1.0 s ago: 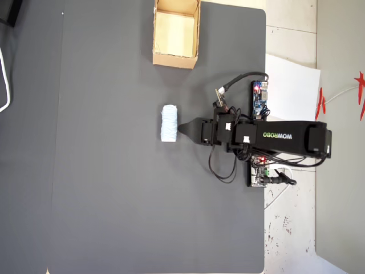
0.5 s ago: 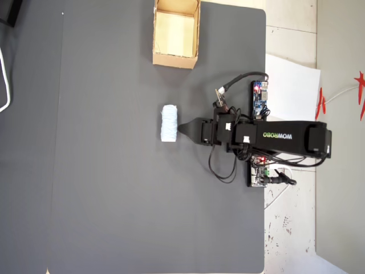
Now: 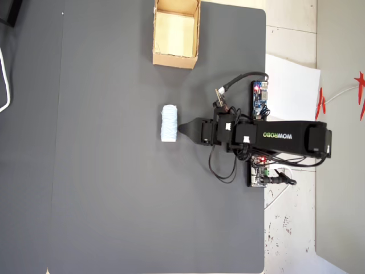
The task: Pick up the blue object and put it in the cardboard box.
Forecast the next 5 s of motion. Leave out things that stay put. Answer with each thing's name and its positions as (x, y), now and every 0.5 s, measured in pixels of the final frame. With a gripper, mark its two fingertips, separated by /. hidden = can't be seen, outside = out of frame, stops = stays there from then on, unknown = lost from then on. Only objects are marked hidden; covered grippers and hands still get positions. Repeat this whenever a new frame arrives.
light blue spool of twine: (169, 123) (169, 123) (169, 123) (174, 124) (169, 121) (165, 88) (173, 20) (169, 21) (180, 39) stops
gripper: (177, 130)/(172, 125) (172, 126)/(164, 122) (163, 126)/(151, 122) (161, 127)/(148, 123) (149, 123)/(141, 120) (147, 83)/(145, 77) outside (163, 3)/outside (162, 26)/(159, 14) (157, 82)/(158, 77) (165, 118)/(163, 114)

